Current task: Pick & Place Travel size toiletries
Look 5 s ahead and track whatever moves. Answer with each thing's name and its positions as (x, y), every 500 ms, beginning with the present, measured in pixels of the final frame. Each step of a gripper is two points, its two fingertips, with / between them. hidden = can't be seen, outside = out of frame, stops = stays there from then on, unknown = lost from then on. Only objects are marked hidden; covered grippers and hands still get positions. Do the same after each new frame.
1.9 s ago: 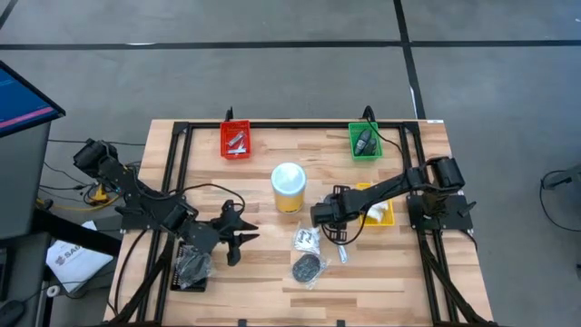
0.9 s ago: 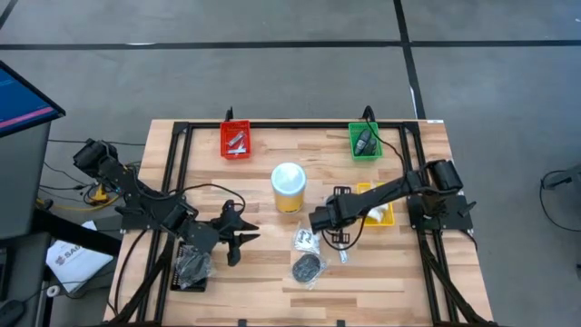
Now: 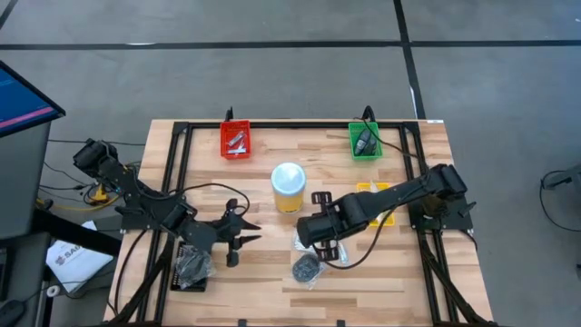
flat dark item in plastic bag: hidden (281, 234) (276, 238) (273, 238) (269, 233) (268, 235) (257, 242) (219, 253) (206, 258) (194, 262) (192, 267)
robot's left gripper: (261, 229)/(261, 236) (267, 228)/(267, 235) (271, 222)/(270, 237) (271, 223)/(270, 238) (273, 228)/(272, 243) (274, 234)/(274, 236) (256, 239)/(256, 240) (216, 255)/(216, 257) (193, 268)/(193, 269) (187, 265)/(187, 266) (187, 268)/(187, 270)
robot's right gripper: (313, 227)/(313, 227) (295, 235)/(295, 235) (288, 234)/(288, 234) (287, 236)/(287, 236) (282, 232)/(282, 232) (283, 232)/(282, 231) (294, 233)/(293, 227) stops

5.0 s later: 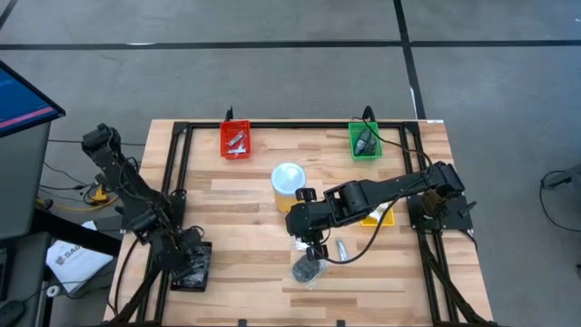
robot's left gripper: (187, 268)/(187, 270) (185, 268)/(187, 273) (185, 267)/(187, 273) (181, 260)/(184, 266) (206, 240)/(207, 247) (225, 229)/(226, 237) (243, 231)/(245, 239) stops
robot's right gripper: (295, 233)/(295, 227) (295, 233)/(294, 227) (297, 233)/(296, 227) (297, 233)/(296, 227) (314, 247)/(313, 241) (328, 248)/(329, 242) (338, 249)/(341, 245) stops

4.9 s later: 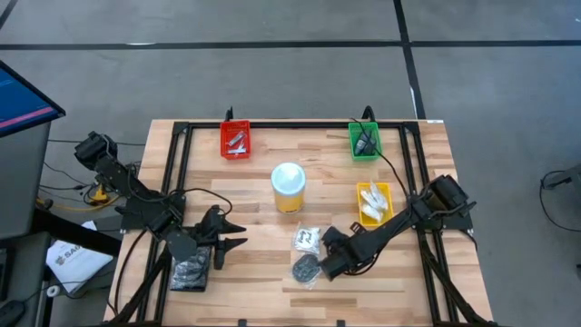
small silver tube: hidden hidden (302, 228) (286, 225) (283, 225) (282, 224) (282, 222) (281, 219) (268, 201) (258, 181) (248, 160)
robot's left gripper: (246, 230)/(248, 239) (247, 230)/(248, 239) (253, 221)/(254, 230) (274, 228)/(274, 239) (285, 226)/(284, 236) (286, 221)/(285, 230) (286, 224)/(285, 225) (285, 221)/(285, 222) (273, 202)/(273, 203) (250, 169)/(250, 169) (243, 147)/(243, 147)
robot's right gripper: (339, 245)/(340, 244) (327, 234)/(327, 234) (301, 231)/(301, 230) (289, 227)/(289, 227) (286, 227)/(286, 227) (285, 224)/(285, 224) (285, 225)/(285, 224) (290, 230)/(292, 222) (295, 233)/(297, 224) stops

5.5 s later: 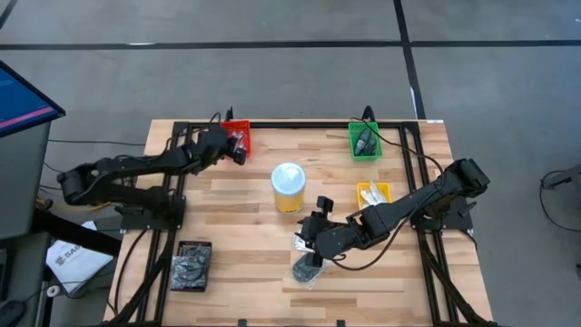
robot's left gripper: (236, 139)/(236, 139) (235, 138)/(236, 138) (232, 136)/(238, 138) (233, 137)/(240, 140) (250, 155)/(255, 159) (261, 180)/(265, 186) (268, 204)/(270, 211) (270, 212)/(272, 219) stops
robot's right gripper: (295, 233)/(297, 224) (295, 230)/(297, 221) (295, 230)/(297, 221) (300, 232)/(302, 223) (313, 231)/(316, 224) (316, 228)/(319, 221) (315, 229)/(321, 217) (313, 241)/(317, 229) (316, 237)/(317, 234) (321, 232)/(321, 232) (343, 218)/(343, 218)

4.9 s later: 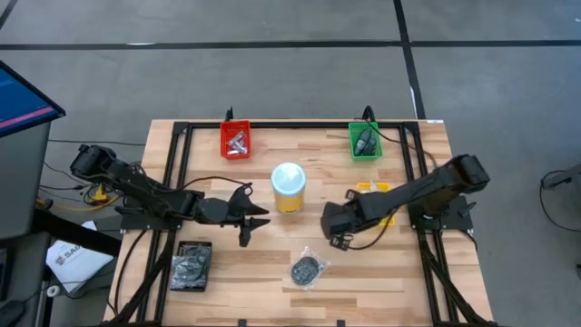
robot's right gripper: (338, 221)/(338, 221) (369, 207)/(369, 207) (386, 200)/(386, 200) (385, 198)/(385, 198) (384, 192)/(384, 192) (394, 192)/(394, 192) (386, 199)/(386, 199) (378, 205)/(379, 204) (378, 207)/(385, 197) (372, 208)/(380, 195) (343, 234)/(347, 218)

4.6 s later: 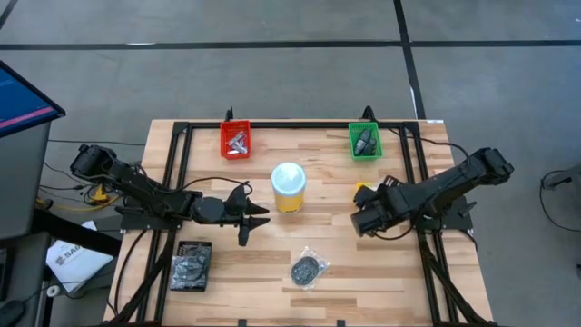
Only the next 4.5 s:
dark round item in plastic bag: (306, 271) (306, 271) (306, 271) (306, 271) (306, 271) (306, 268) (304, 263) (306, 260) (309, 251) (303, 243)
robot's right gripper: (368, 210)/(377, 196) (340, 239)/(343, 223) (331, 267)/(330, 250) (328, 273)/(327, 260) (326, 273)/(325, 262) (322, 272)/(321, 262) (321, 266)/(321, 265) (323, 263)/(323, 263) (319, 248)/(319, 248) (310, 236)/(310, 236)

